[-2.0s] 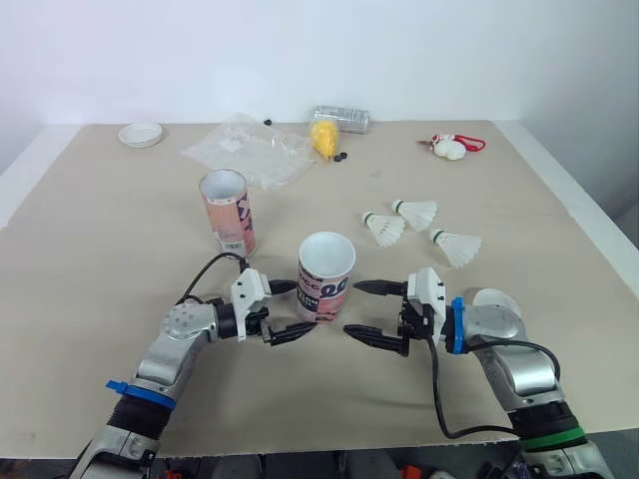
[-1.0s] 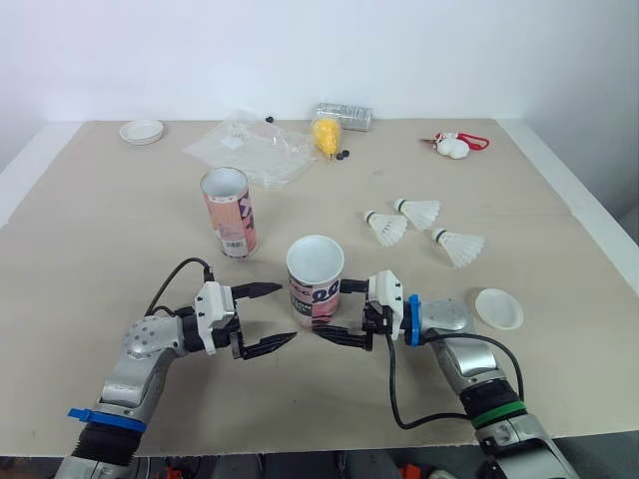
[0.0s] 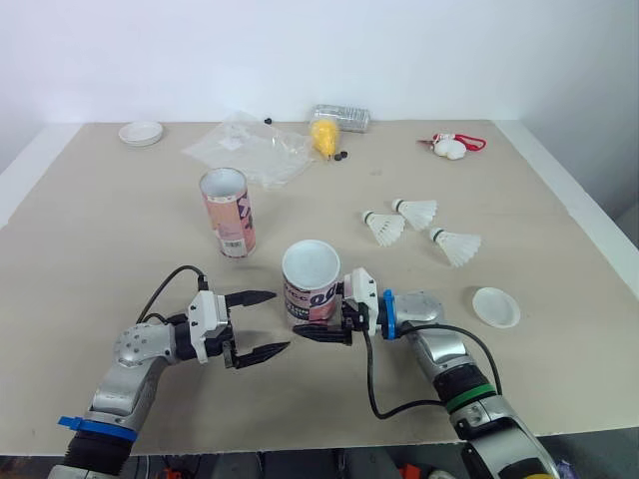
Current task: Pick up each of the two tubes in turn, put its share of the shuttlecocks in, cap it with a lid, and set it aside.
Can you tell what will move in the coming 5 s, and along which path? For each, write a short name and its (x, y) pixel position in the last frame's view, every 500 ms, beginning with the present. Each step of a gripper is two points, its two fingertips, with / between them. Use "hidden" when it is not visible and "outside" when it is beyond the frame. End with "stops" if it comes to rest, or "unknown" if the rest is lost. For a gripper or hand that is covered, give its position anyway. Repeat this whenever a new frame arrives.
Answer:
pink tube with large navy lettering: (310, 285) (315, 285) (487, 216) (581, 235) (599, 251) (598, 255) (594, 259) stops
left gripper: (278, 294)/(291, 342) (281, 290)/(296, 337) (299, 289)/(311, 341) (321, 301)/(327, 360) (326, 298)/(332, 356) (327, 293)/(335, 348) (328, 289)/(338, 341) (297, 279)/(316, 320) (246, 266)/(277, 289) (211, 251)/(250, 261) (218, 237)/(257, 247)
right gripper: (292, 328)/(300, 290) (295, 326)/(303, 296) (424, 248)/(453, 237) (513, 258)/(549, 251) (539, 268)/(572, 264) (520, 277)/(560, 273) (494, 287)/(543, 283) (442, 290)/(481, 276) (372, 290)/(390, 258) (325, 286)/(331, 245) (321, 277)/(330, 239)

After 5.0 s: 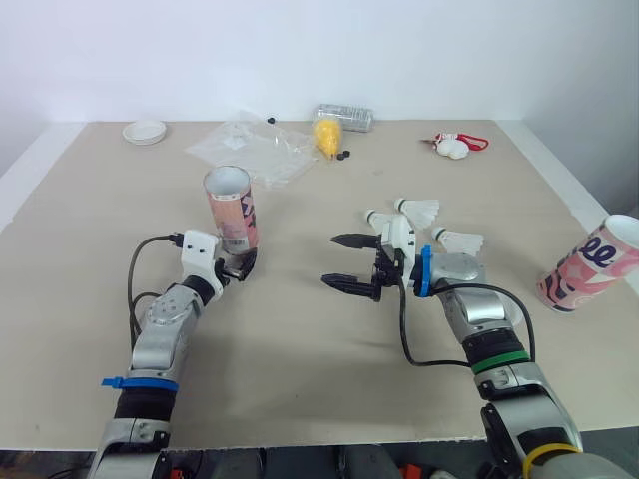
salmon-pink tube with barcode: (230, 213) (229, 208) (227, 207) (225, 207) (231, 209) (265, 223) (304, 258) (309, 270) (309, 271) (311, 268) (314, 264)
white shuttlecock: (385, 228) (385, 228) (385, 228) (385, 228) (385, 228) (385, 228) (385, 228) (385, 228) (386, 225) (391, 209) (390, 193)
left gripper: (218, 237)/(257, 247) (221, 228)/(260, 236) (221, 226)/(258, 234) (220, 226)/(255, 235) (225, 227)/(258, 239) (252, 237)/(279, 258) (282, 271)/(293, 297) (285, 283)/(292, 311) (285, 284)/(291, 312) (287, 283)/(294, 310) (291, 282)/(298, 309)
right gripper: (321, 277)/(330, 239) (321, 272)/(332, 235) (321, 267)/(334, 231) (321, 263)/(335, 227) (325, 256)/(341, 220) (340, 256)/(360, 225) (360, 250)/(393, 232) (361, 237)/(395, 225) (358, 225)/(383, 217) (370, 211)/(384, 206) (377, 205)/(386, 198)

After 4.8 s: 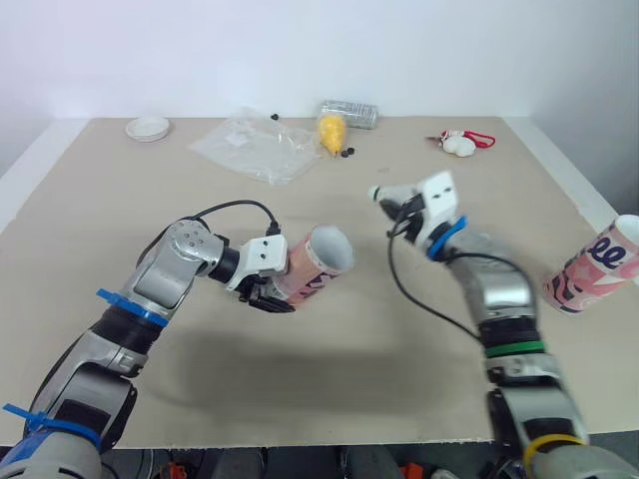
salmon-pink tube with barcode: (312, 265) (318, 262) stops
white shuttlecock: (394, 197) (384, 187) (354, 224) (332, 247) hidden hidden hidden hidden hidden hidden hidden
white shuttlecock: hidden (458, 246) hidden (458, 246) (458, 246) (458, 245) (448, 235) (410, 226) (371, 216) (359, 226) (347, 236)
right gripper: (379, 202)/(387, 200) (374, 211)/(384, 196) (355, 240)/(366, 213) (389, 237)/(408, 189) (444, 246)/(481, 238) (437, 248)/(466, 245) (436, 239)/(445, 236) (404, 238)/(412, 230) (371, 237)/(379, 225) (380, 229)/(393, 218) (388, 221)/(407, 212)

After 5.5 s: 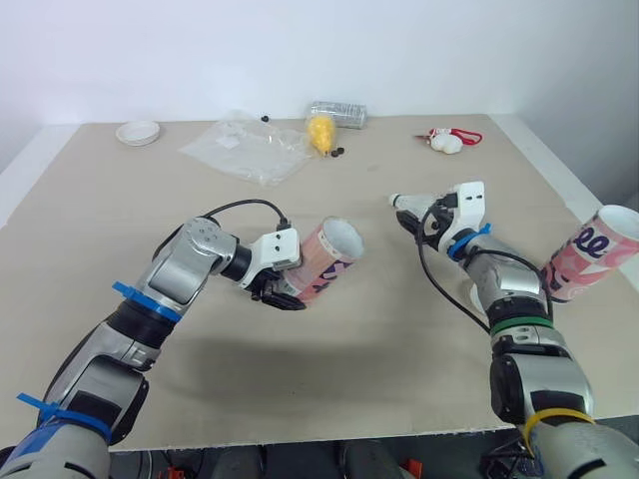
salmon-pink tube with barcode: (321, 259) (321, 260) (322, 261) (326, 263) (329, 263) (330, 265) (332, 267) (332, 268) (329, 267) (329, 265) (330, 261)
white shuttlecock: (413, 208) (410, 204) (409, 191) (389, 198) (359, 227) (348, 244) (347, 254) hidden hidden hidden (339, 246)
left gripper: (299, 279)/(307, 307) (299, 279)/(307, 307) (300, 280)/(308, 308) (304, 283)/(311, 311) (306, 284)/(314, 312) (306, 285)/(314, 313) (306, 285)/(313, 313) (307, 287)/(314, 315) (306, 286)/(314, 314) (308, 283)/(316, 311) (313, 279)/(323, 307)
right gripper: (396, 213)/(420, 206) (397, 208)/(412, 203) (400, 199)/(409, 196) (386, 218)/(402, 207) (370, 256)/(376, 235) (366, 249)/(365, 229) (365, 215)/(367, 200) (337, 261)/(336, 254) (324, 266)/(323, 260) (344, 257)/(342, 250) (380, 245)/(378, 237)

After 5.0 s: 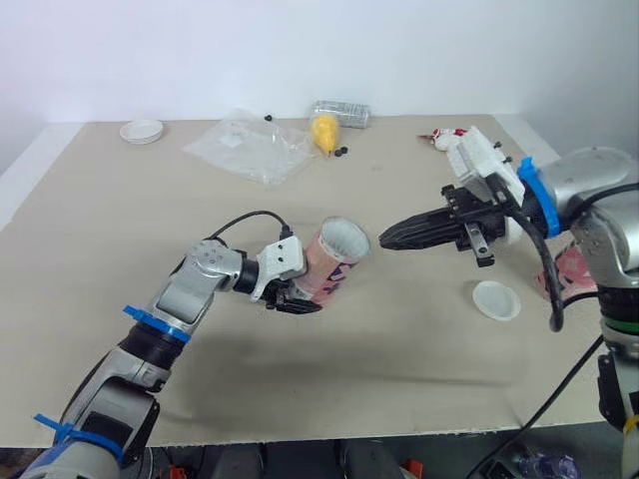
salmon-pink tube with barcode: (330, 261) (338, 271) (345, 281) (346, 283) (344, 284) (344, 284) (344, 284) (344, 284) stops
white shuttlecock: (339, 246) (344, 258) (348, 269) (348, 270) (346, 269) stops
translucent white lid: (495, 299) (497, 300) (499, 300) (499, 300) (499, 300) (498, 300) (489, 288) (457, 265) (408, 253) (360, 240) (349, 247)
left gripper: (313, 279)/(323, 307) (325, 286)/(337, 315) (337, 292)/(352, 322) (343, 294)/(360, 325) (342, 295)/(359, 326) (341, 295)/(358, 326) (341, 295)/(358, 326) (342, 294)/(358, 325) (342, 292)/(359, 323) stops
right gripper: (380, 245)/(378, 237) (410, 273)/(415, 254) (440, 301)/(452, 270) (465, 317)/(477, 282) (473, 331)/(484, 296) (481, 328)/(489, 307) (482, 306)/(486, 299) (457, 284)/(460, 277) (418, 275)/(418, 267) (379, 265)/(376, 257) (369, 271)/(365, 263)

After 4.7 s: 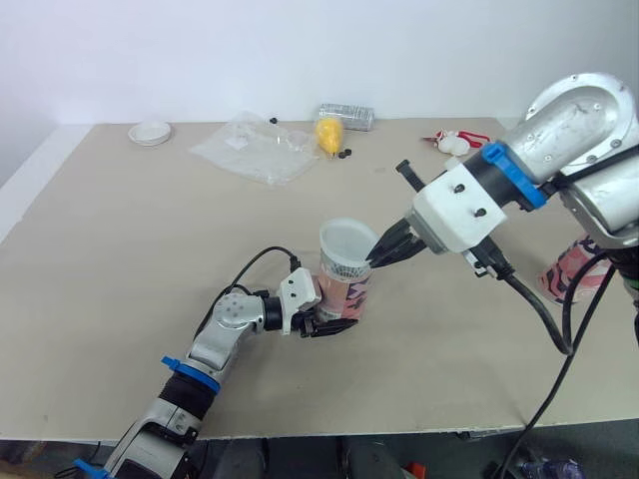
translucent white lid: (349, 242) (348, 250) (348, 249) (347, 250) (346, 251) (345, 251) stops
left gripper: (342, 289)/(359, 320) (342, 289)/(359, 320) (342, 288)/(359, 319) (342, 288)/(359, 319) (341, 288)/(358, 319) (340, 287)/(357, 318) (340, 287)/(357, 318) (338, 288)/(355, 319) (338, 289)/(355, 320) (339, 289)/(356, 320) (331, 283)/(347, 324)
right gripper: (369, 267)/(365, 259) (369, 273)/(365, 265) (370, 271)/(366, 263) (357, 255)/(354, 247) (344, 238)/(341, 230) (332, 236)/(330, 229) (329, 252)/(327, 245) (329, 259)/(327, 252) (337, 249)/(335, 243) (373, 202)/(372, 195) (399, 260)/(410, 229)

